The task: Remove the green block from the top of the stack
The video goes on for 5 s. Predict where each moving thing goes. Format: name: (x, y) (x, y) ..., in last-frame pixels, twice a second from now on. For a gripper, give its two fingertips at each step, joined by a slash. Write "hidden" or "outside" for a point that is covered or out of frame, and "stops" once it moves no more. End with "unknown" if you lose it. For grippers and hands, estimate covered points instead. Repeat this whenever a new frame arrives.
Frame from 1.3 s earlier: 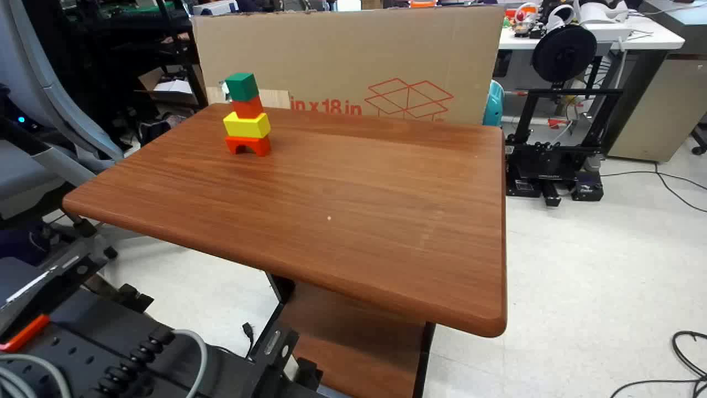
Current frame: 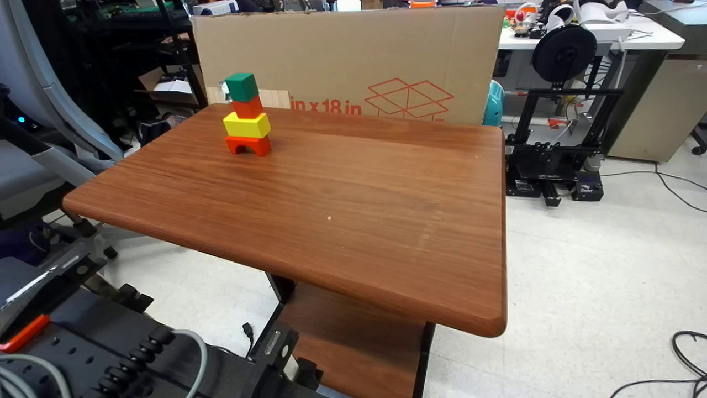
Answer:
green block: (242, 87) (242, 87) (242, 87) (242, 87) (242, 87) (242, 87) (242, 87) (242, 87) (242, 87) (242, 87) (229, 95)
gripper: outside outside outside outside outside (255, 36)/(192, 36) (255, 73)/(200, 70) (259, 80)/(207, 79) (254, 90)/(221, 90) (248, 92)/(230, 92) (238, 99)/(219, 100)

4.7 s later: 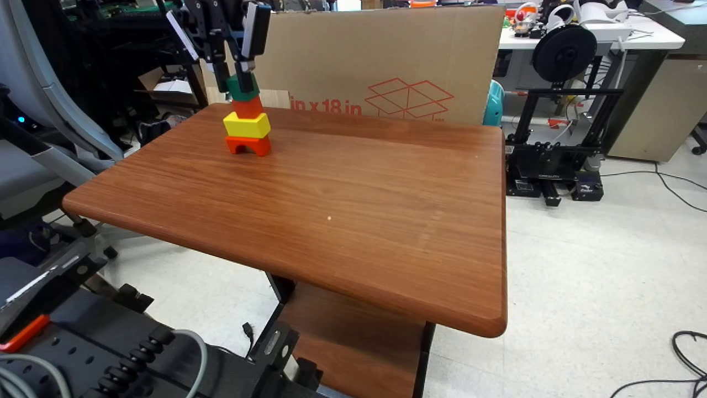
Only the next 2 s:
green block: (242, 87) (223, 101) (200, 147) (207, 165) (209, 173)
gripper: (248, 93)/(230, 93) (227, 107)/(207, 108) (204, 153)/(182, 153) (209, 172)/(188, 171) (215, 183)/(195, 182)

